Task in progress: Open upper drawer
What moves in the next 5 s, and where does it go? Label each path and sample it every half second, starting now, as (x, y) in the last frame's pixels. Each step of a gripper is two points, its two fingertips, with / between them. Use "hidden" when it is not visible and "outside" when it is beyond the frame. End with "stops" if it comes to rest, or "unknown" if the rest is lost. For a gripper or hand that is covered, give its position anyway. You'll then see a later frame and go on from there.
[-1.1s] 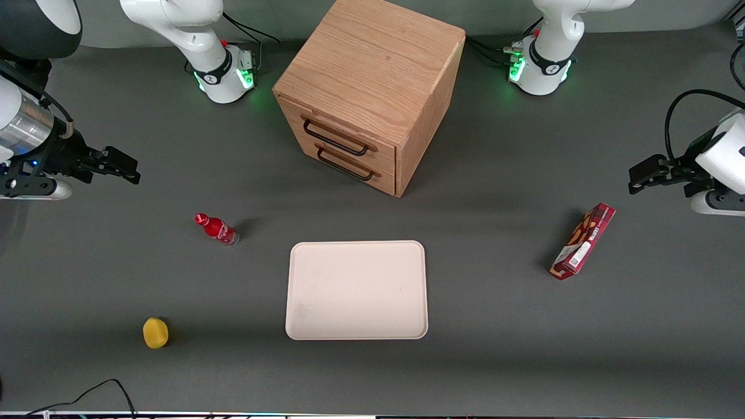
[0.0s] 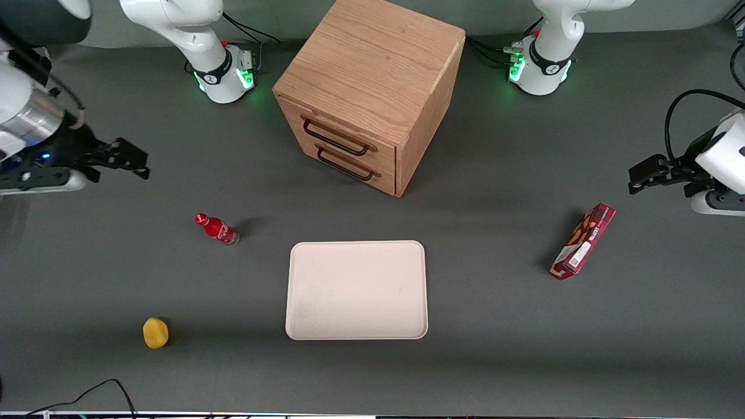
wooden upper drawer with black handle: (362, 95) (362, 95) (362, 95) (362, 95) (362, 95) (362, 95) (362, 95) (362, 95) (357, 104) (345, 125) (327, 155)
gripper: (101, 179)/(147, 176) (191, 142)/(235, 125) (258, 141)/(286, 106) (303, 166)/(323, 133) (318, 172)/(335, 140) (319, 173)/(336, 143) (319, 173)/(336, 142) (321, 170)/(338, 139) (314, 181)/(331, 151) (297, 207)/(316, 177) (277, 243)/(296, 212)

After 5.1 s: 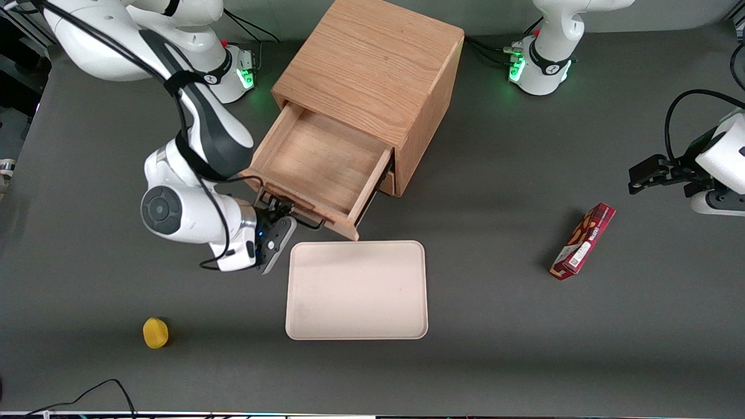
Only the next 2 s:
wooden upper drawer with black handle: (325, 158) (312, 179) stops
gripper: (274, 247)/(293, 216) (251, 268)/(268, 234) (217, 252)/(244, 218) (156, 190)/(203, 179) (103, 178)/(146, 181)

